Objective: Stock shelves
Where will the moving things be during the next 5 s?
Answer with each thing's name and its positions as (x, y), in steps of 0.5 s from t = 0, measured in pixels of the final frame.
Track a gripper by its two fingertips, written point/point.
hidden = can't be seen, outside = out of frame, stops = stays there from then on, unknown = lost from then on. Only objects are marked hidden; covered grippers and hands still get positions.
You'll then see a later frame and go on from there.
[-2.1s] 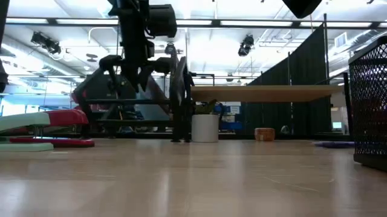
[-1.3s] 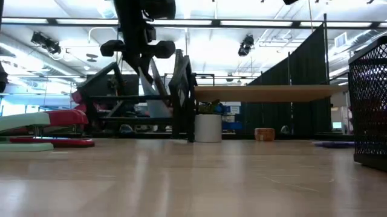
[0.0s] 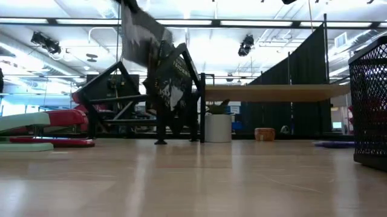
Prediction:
Yellowstone waterfall notebook: (146, 37) (160, 2) (104, 44) (83, 97) (86, 125) (89, 132) (91, 135) (93, 139) (91, 151) (91, 151) (89, 147)
Acadia notebook with brown back: (164, 80) (165, 78) (147, 111) hidden hidden hidden hidden hidden (139, 124) stops
thick black paperback book: (174, 86) (174, 86) (161, 115) hidden hidden hidden hidden hidden hidden hidden hidden
left gripper: (131, 10)/(137, 11) outside outside (35, 48)/(44, 43) (42, 72)/(49, 69) (58, 95)/(64, 91) (77, 105)/(82, 101) (96, 115)/(100, 110) (97, 123)/(101, 117) (112, 90)/(115, 84) outside

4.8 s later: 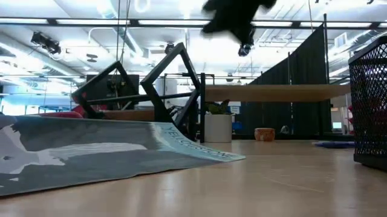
Yellowstone waterfall notebook: (91, 151) (87, 140) (83, 128) (88, 89) (141, 88) (172, 84) (174, 68) (211, 112) (206, 109) (201, 112) (209, 137)
left gripper: outside outside outside outside (161, 13)/(151, 11) (159, 25)/(151, 22) outside (190, 60)/(183, 57) (163, 57)/(156, 60) (129, 61)/(131, 57) (109, 56)/(119, 49)
right gripper: (202, 30)/(203, 8) (176, 50)/(180, 41) (151, 71)/(157, 73) (141, 31)/(148, 37) outside outside outside outside outside outside outside

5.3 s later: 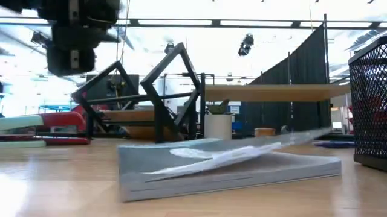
Acadia notebook with brown back: (139, 124) (139, 124) (139, 124) (141, 123) (143, 123) (144, 123) (146, 121) (157, 83) (170, 37) (185, 24) (201, 62)
left gripper: (109, 43)/(120, 41) (115, 39)/(122, 41) (129, 76)/(137, 76) (126, 104)/(136, 101) (125, 107)/(136, 105) (143, 115)/(148, 111) (153, 108)/(156, 105) outside outside outside outside

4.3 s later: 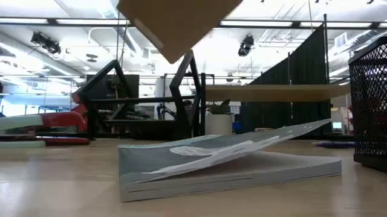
Acadia notebook with brown back: (178, 9) (195, 47) (211, 84) (224, 118) (229, 156) stops
left gripper: outside outside outside (131, 123)/(145, 96) (104, 74)/(139, 55) outside (121, 107)/(133, 105) (122, 112)/(133, 110) (126, 118)/(137, 116) (132, 124)/(144, 122) (137, 128)/(149, 127)

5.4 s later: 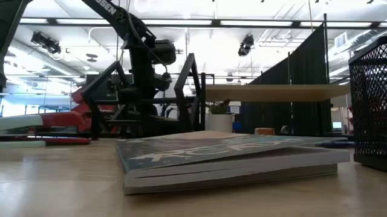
thick black paperback book: (157, 128) (157, 127) (160, 115) (160, 85) (149, 82) (136, 126) (135, 127) (135, 127) (135, 125) (138, 119) (143, 119)
black metal book rack: (144, 99) (145, 99) (147, 96) (148, 92) (147, 92) (143, 99) stops
left gripper: (139, 128)/(149, 127) (141, 127)/(149, 126) (146, 114)/(153, 112) (146, 81)/(152, 80) (141, 37)/(149, 36) (142, 37)/(151, 38) (151, 65)/(155, 68) (145, 106)/(151, 106) (144, 120)/(151, 119) (145, 119)/(151, 118) (153, 108)/(158, 107)

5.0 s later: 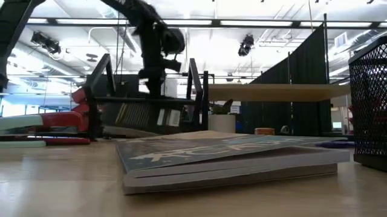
Acadia notebook with brown back: (229, 156) (229, 156) (229, 156) (231, 158) (229, 162) (219, 163) stops
thick black paperback book: (143, 119) (160, 75) (177, 30) (206, 33) (232, 96) (232, 129) (234, 139) (230, 143) stops
left gripper: (153, 108)/(158, 107) outside outside outside (173, 84)/(181, 60) (152, 127)/(163, 96) (146, 133)/(167, 104) (120, 123)/(163, 92) (130, 69)/(153, 56) (134, 90)/(141, 83) (126, 122)/(134, 119)

